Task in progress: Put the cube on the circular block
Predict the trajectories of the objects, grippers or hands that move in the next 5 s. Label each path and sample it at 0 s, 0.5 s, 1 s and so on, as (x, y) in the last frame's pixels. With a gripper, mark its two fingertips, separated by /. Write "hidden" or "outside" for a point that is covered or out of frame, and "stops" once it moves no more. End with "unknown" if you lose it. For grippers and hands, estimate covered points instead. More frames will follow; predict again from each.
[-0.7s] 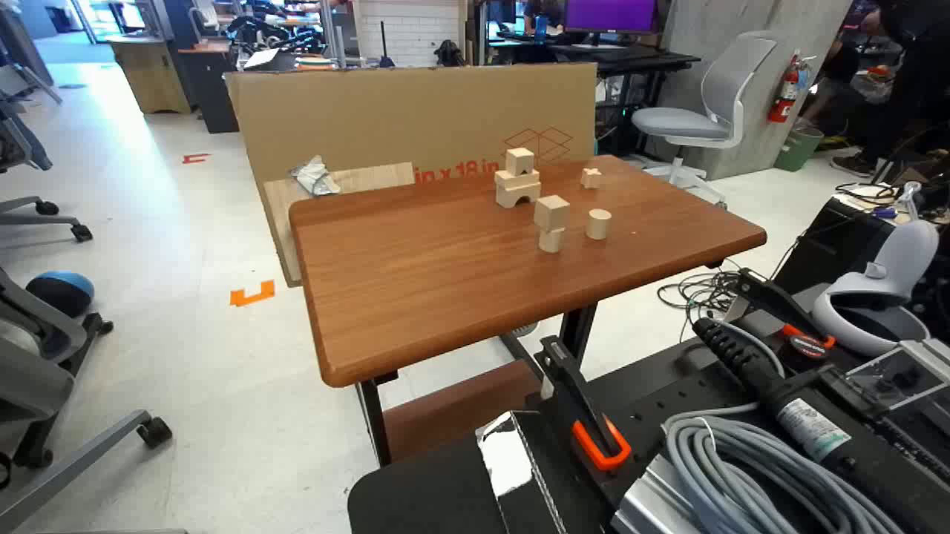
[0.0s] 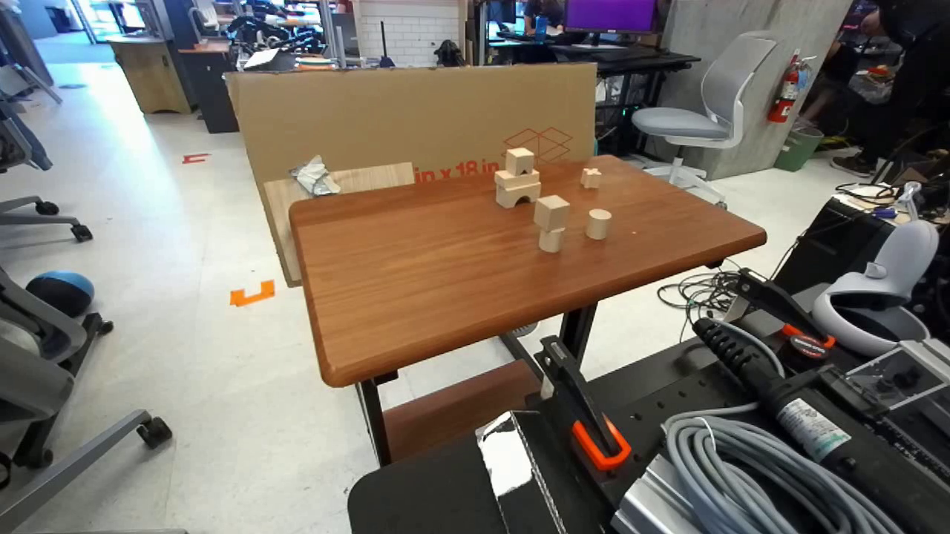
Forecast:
gripper: outside outside outside outside (611, 31)/(555, 29) (587, 73)/(533, 76) (574, 107)/(520, 113) (558, 126)/(507, 134) (548, 148)/(502, 157) (528, 162)/(510, 167) (527, 146)/(510, 151)

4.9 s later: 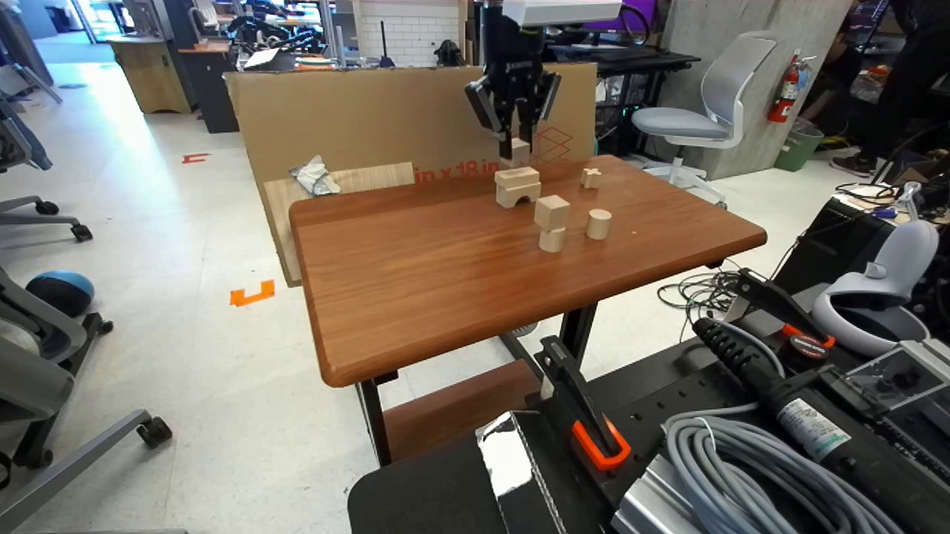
wooden cube: (515, 153) (548, 152) (582, 151) (601, 165) (610, 177) (612, 183) (619, 190) (614, 194) (609, 198) (605, 202) (603, 203)
gripper: (525, 153)/(508, 158) (548, 133)/(530, 138) (594, 152)/(575, 158) (614, 169)/(596, 174) (619, 176)/(603, 183) (621, 183)/(605, 189) (627, 190)/(612, 197) (623, 194)/(608, 202) (617, 197)/(602, 204) (614, 202)/(599, 210) (616, 198)/(588, 212)

